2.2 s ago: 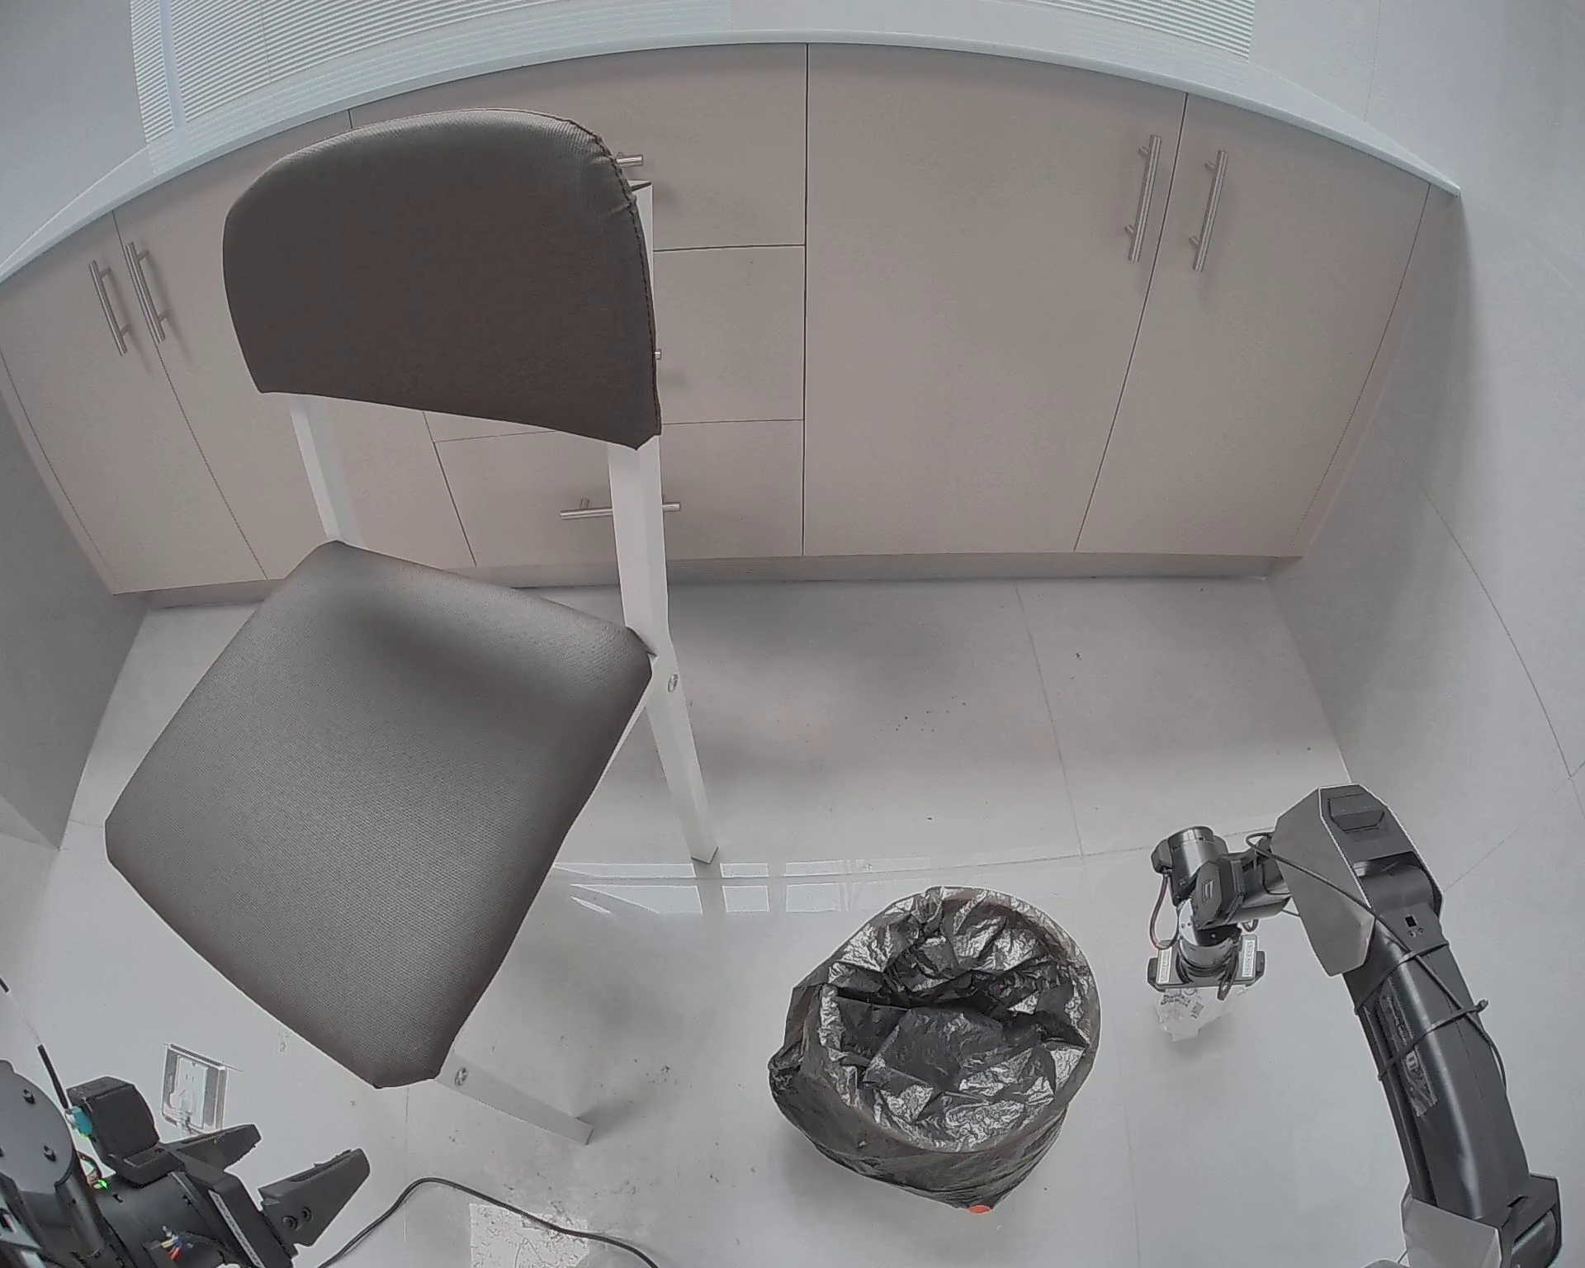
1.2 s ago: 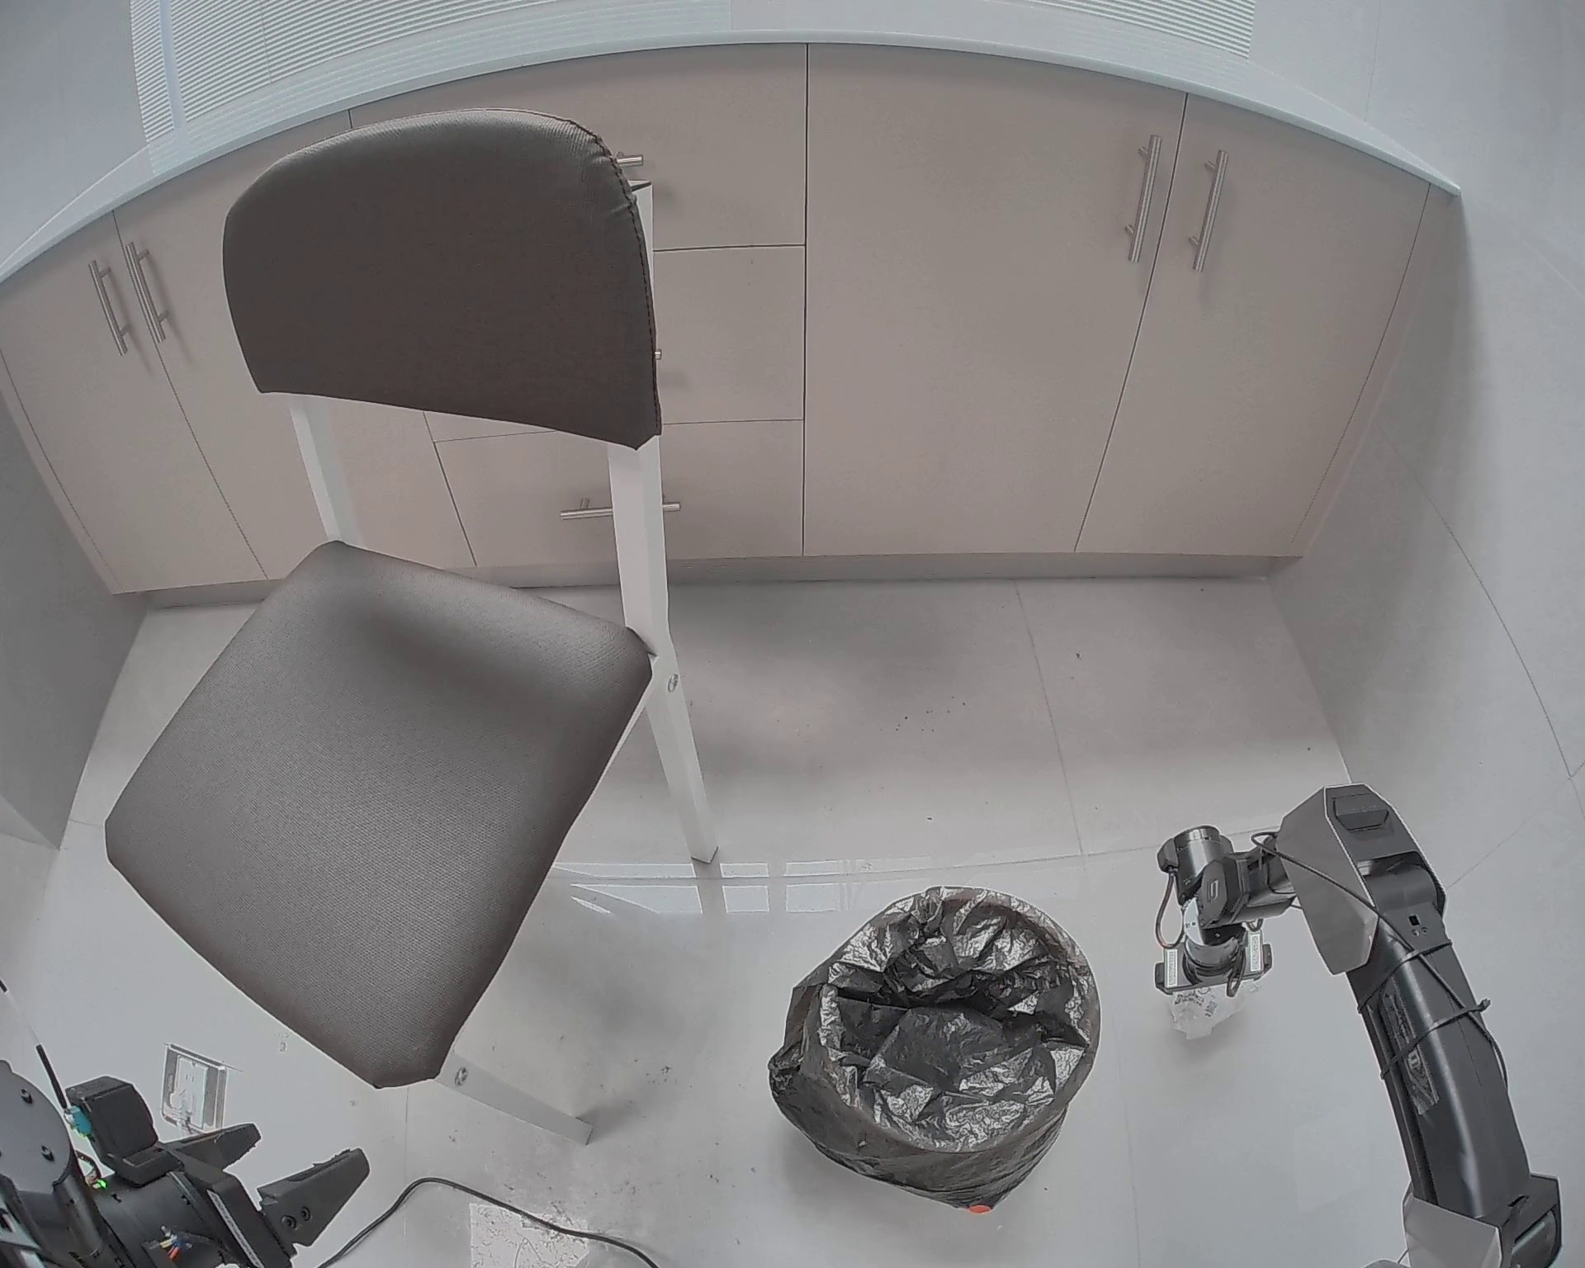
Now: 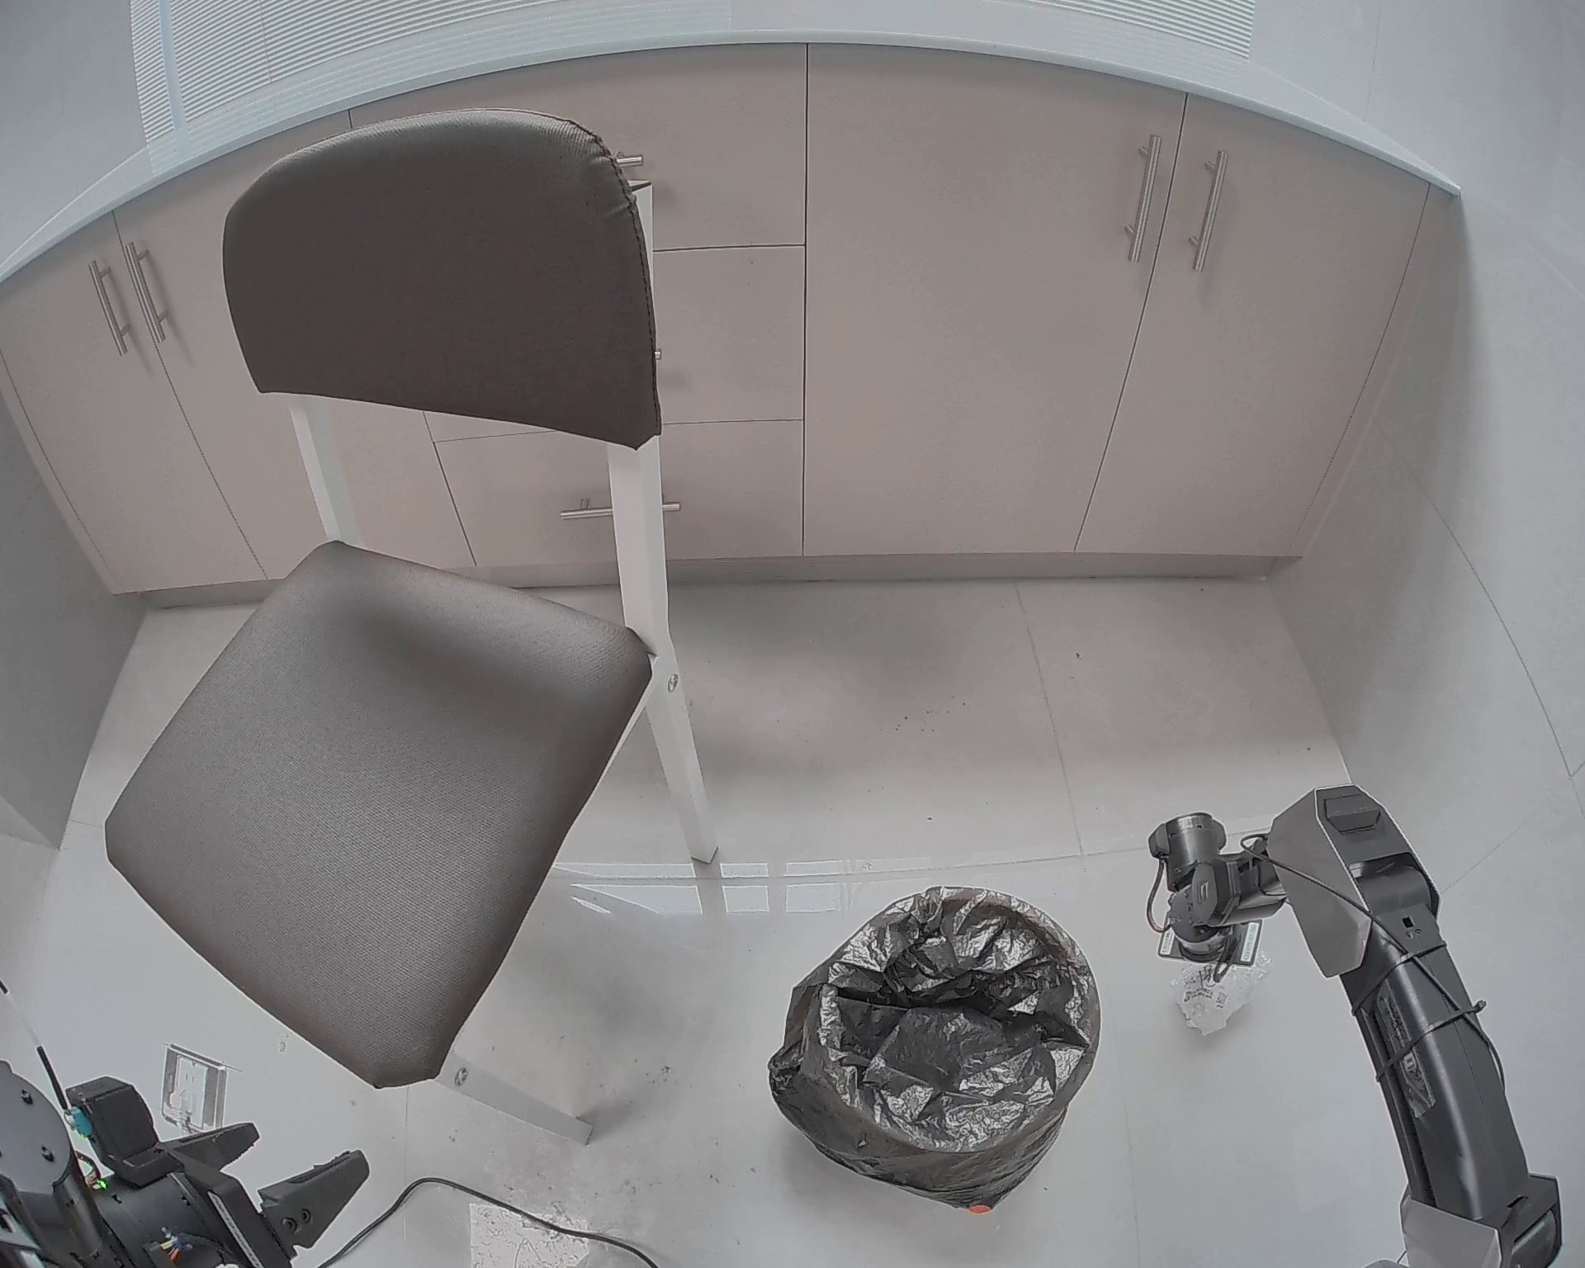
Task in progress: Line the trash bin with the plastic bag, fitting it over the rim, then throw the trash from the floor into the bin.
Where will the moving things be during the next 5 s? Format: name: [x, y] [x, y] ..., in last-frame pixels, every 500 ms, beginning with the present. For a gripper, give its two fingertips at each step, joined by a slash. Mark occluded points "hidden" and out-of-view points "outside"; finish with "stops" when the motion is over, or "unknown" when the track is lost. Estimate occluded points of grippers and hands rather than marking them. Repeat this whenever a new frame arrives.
crumpled white paper: [1211, 996] [1209, 996] [1209, 996] [1209, 996] [1209, 996] [1201, 997] [1170, 992] [1166, 997] [1150, 976] [1146, 978] [1159, 949]
robot's right gripper: [1218, 948]/[1221, 948] [1241, 941]/[1249, 941] [1210, 913]/[1283, 922] [1232, 923]/[1304, 926] [1244, 950]/[1316, 946] [1236, 962]/[1308, 959] [1156, 960]/[1228, 983] [1148, 961]/[1216, 985] [1151, 958]/[1188, 971] [1136, 950]/[1174, 962] [1151, 911]/[1196, 913]

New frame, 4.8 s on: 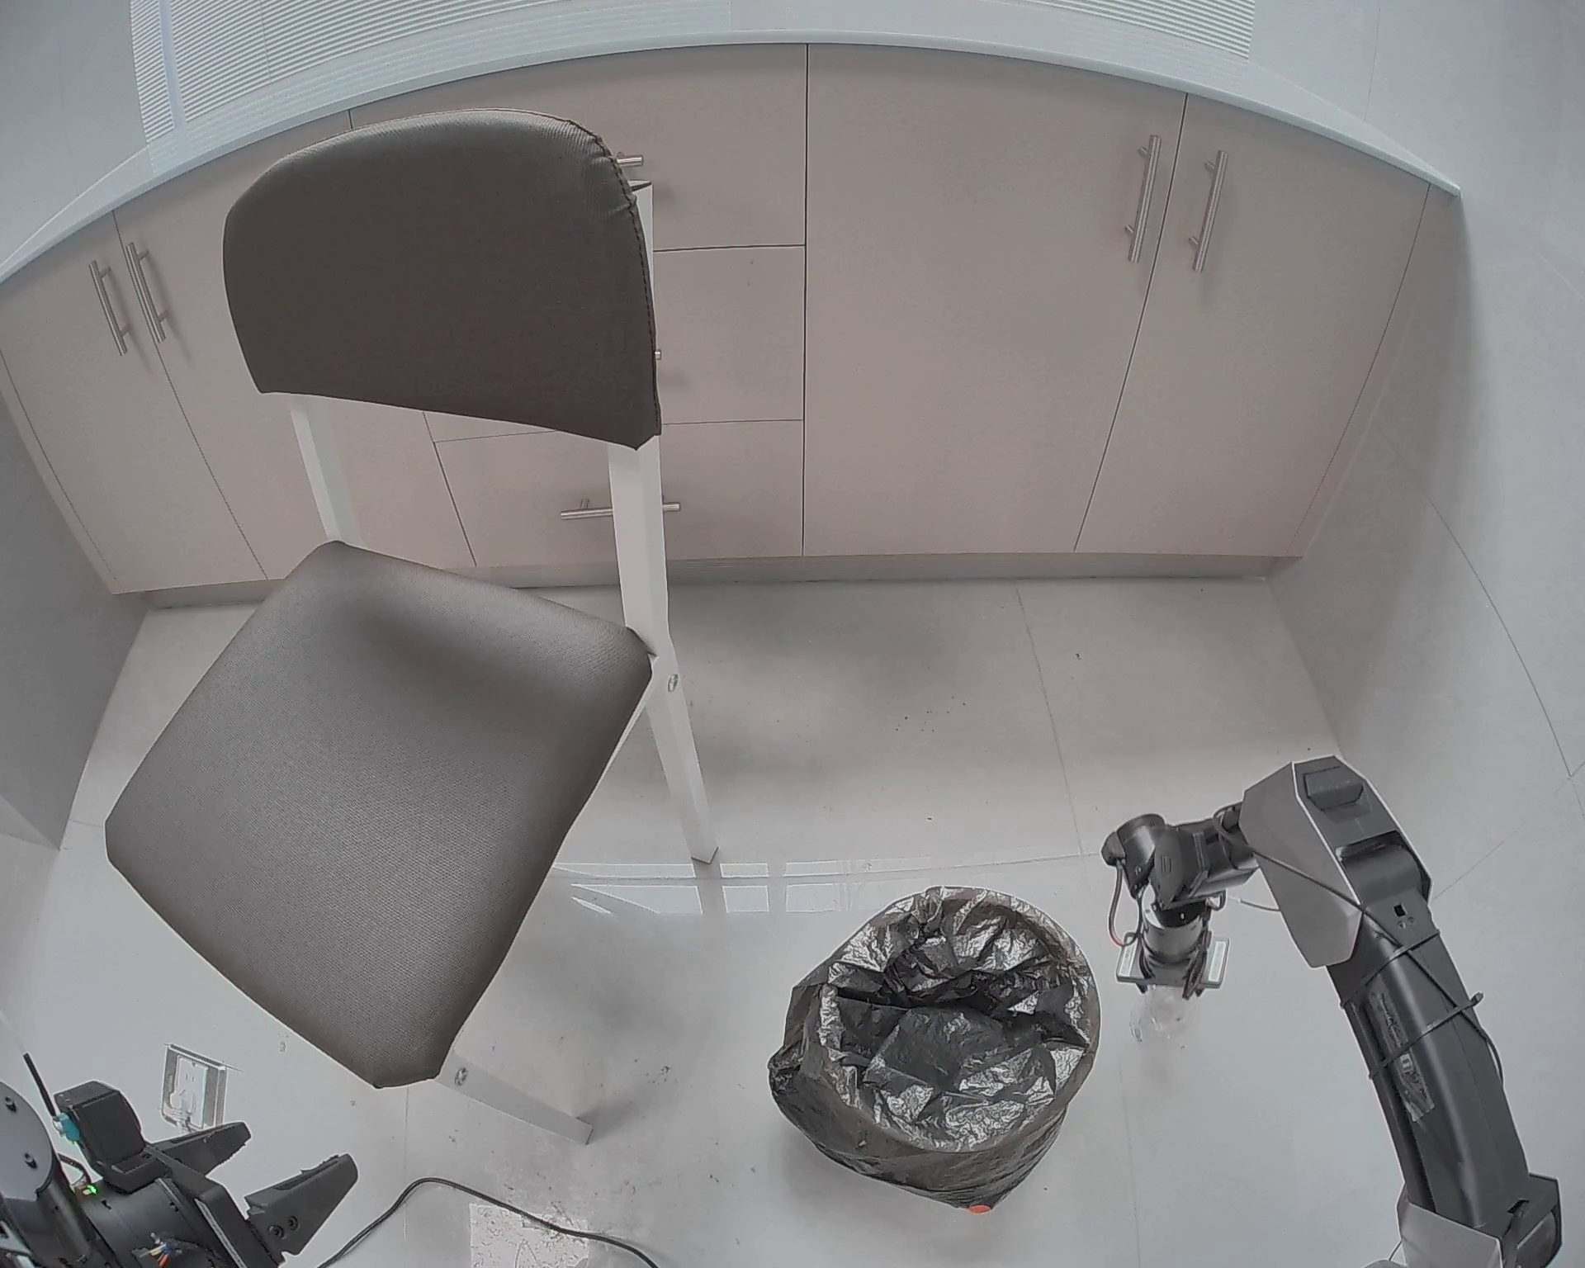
crumpled white paper: [1164, 1015] [1152, 849] [1065, 872] [961, 973] [978, 1001] [943, 1027] [929, 1041] stops
robot's right gripper: [1153, 987]/[1196, 990] [1136, 818]/[1187, 817] [1019, 829]/[1095, 807] [915, 950]/[987, 927] [940, 980]/[1003, 959] [915, 1000]/[1032, 960] [929, 959]/[1050, 920] [961, 948]/[1088, 908] [989, 969]/[995, 967] [937, 1003]/[942, 1003] [926, 1022]/[932, 1022]

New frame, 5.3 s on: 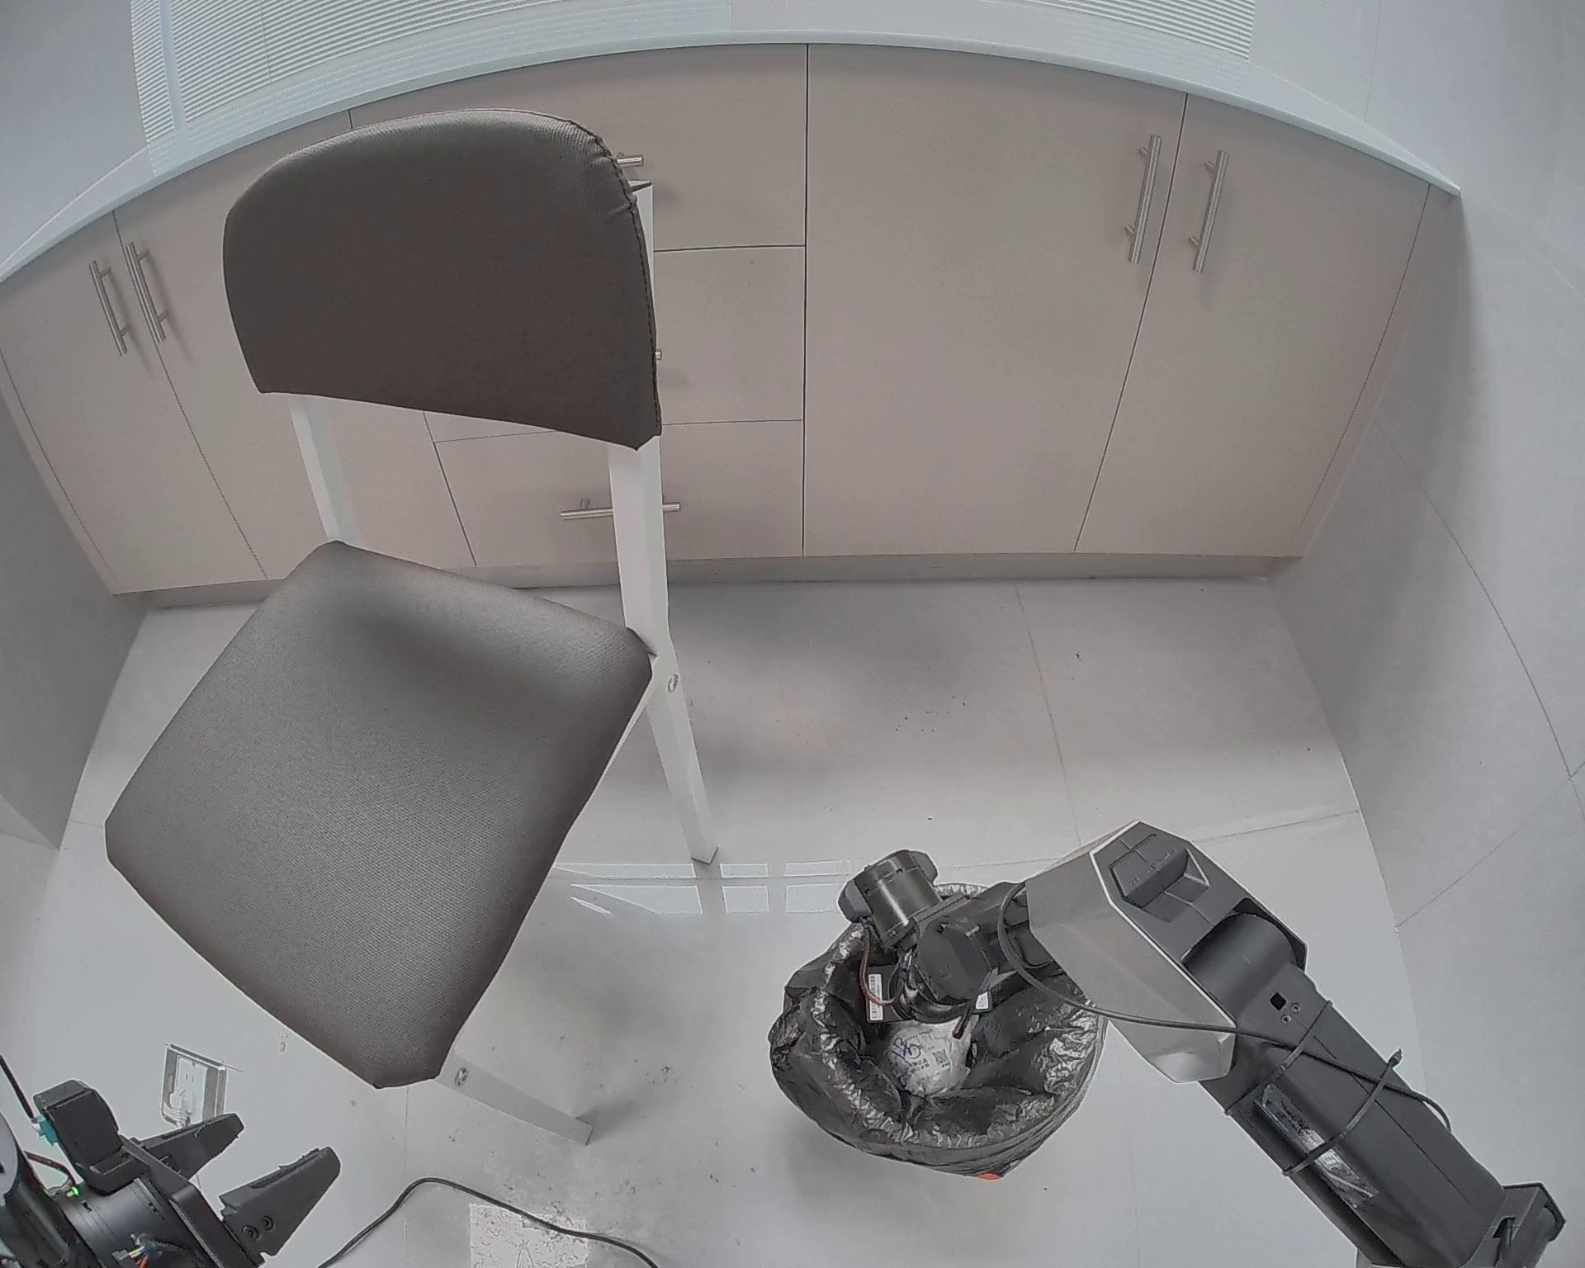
robot's left gripper: [241, 1125]/[332, 1157] [241, 1125]/[332, 1156] [242, 1125]/[332, 1157] [242, 1125]/[332, 1158] [244, 1126]/[333, 1159] [188, 1105]/[276, 1140] [48, 1081]/[136, 1098] [4, 1085]/[93, 1081] [28, 1067]/[122, 1081] [49, 1060]/[156, 1100] [69, 1063]/[182, 1120]
robot's right gripper: [913, 998]/[918, 997] [925, 1029]/[930, 1028] [930, 1030]/[935, 1029] [962, 989]/[967, 987] [1086, 831]/[1091, 828] [1398, 502]/[1403, 498] outside outside outside stops

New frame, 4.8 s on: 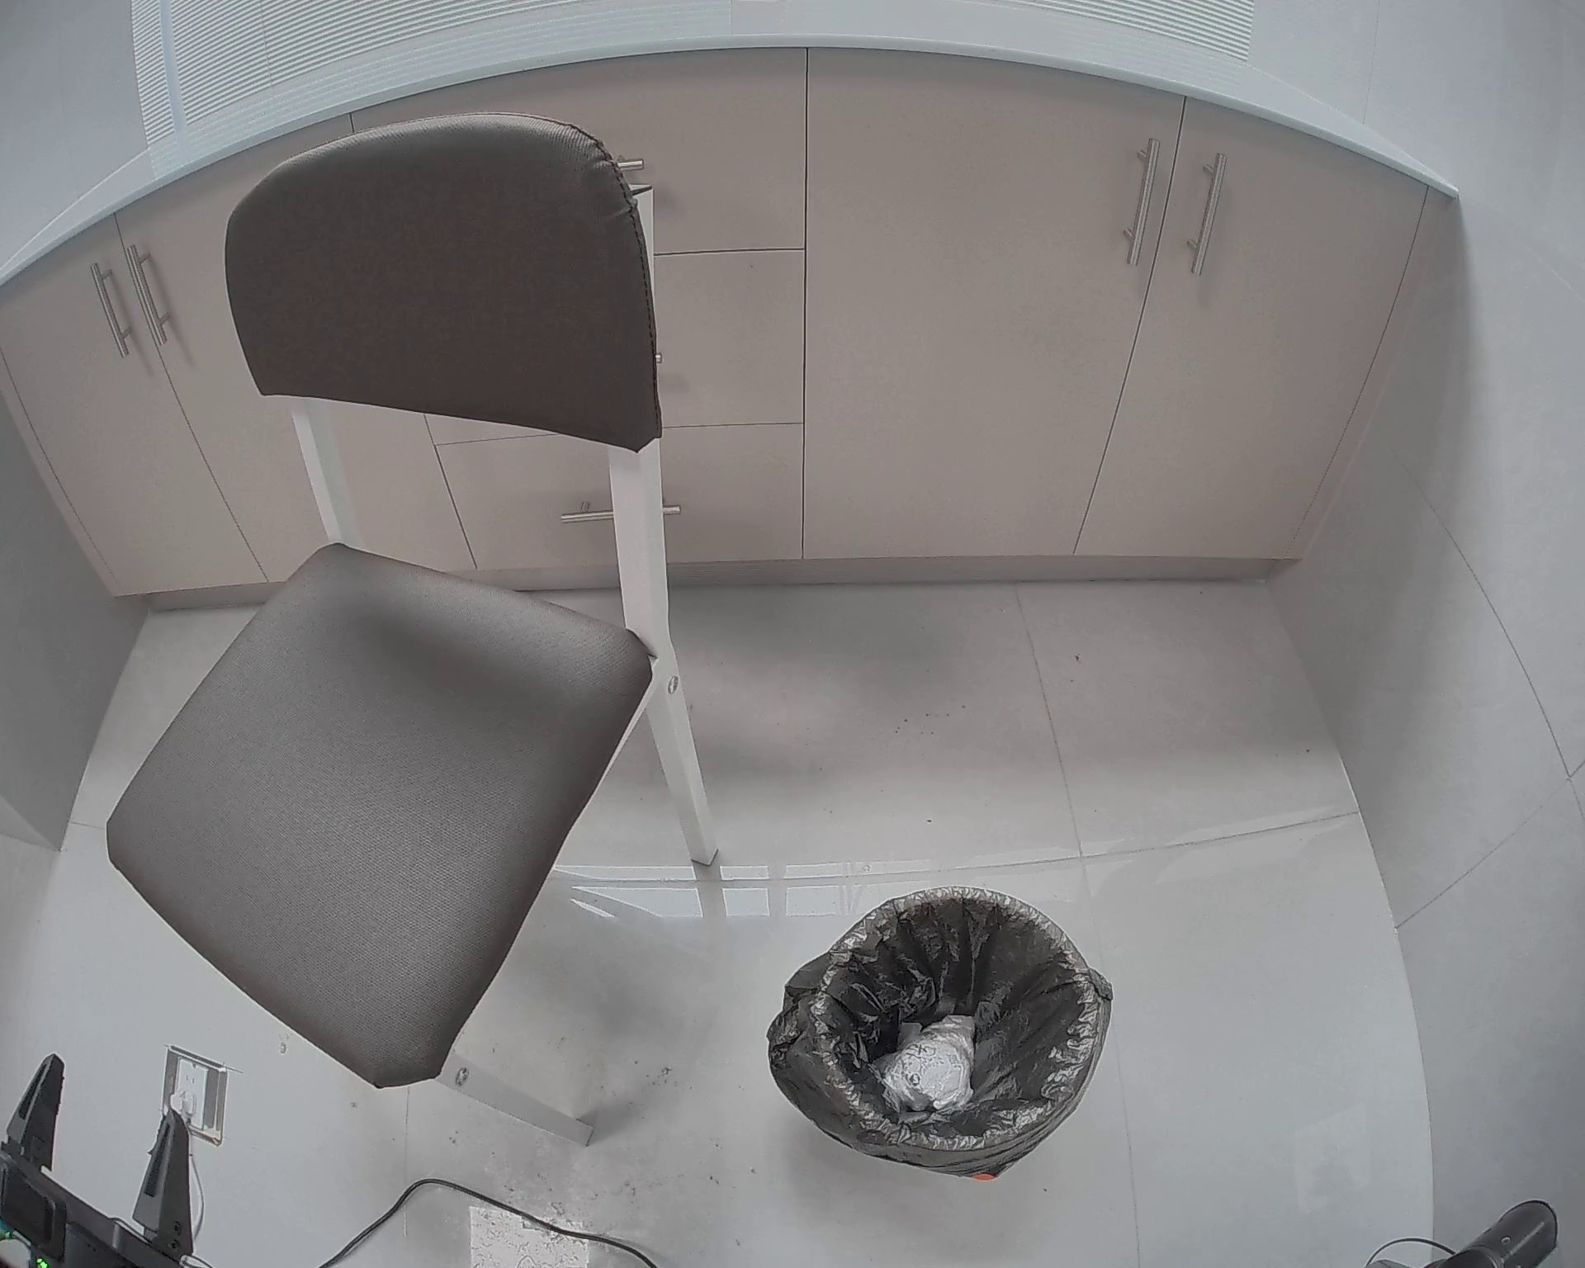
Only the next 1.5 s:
robot's right gripper: outside outside [1531, 1042]/[1536, 1039] [1526, 1046]/[1530, 1044]

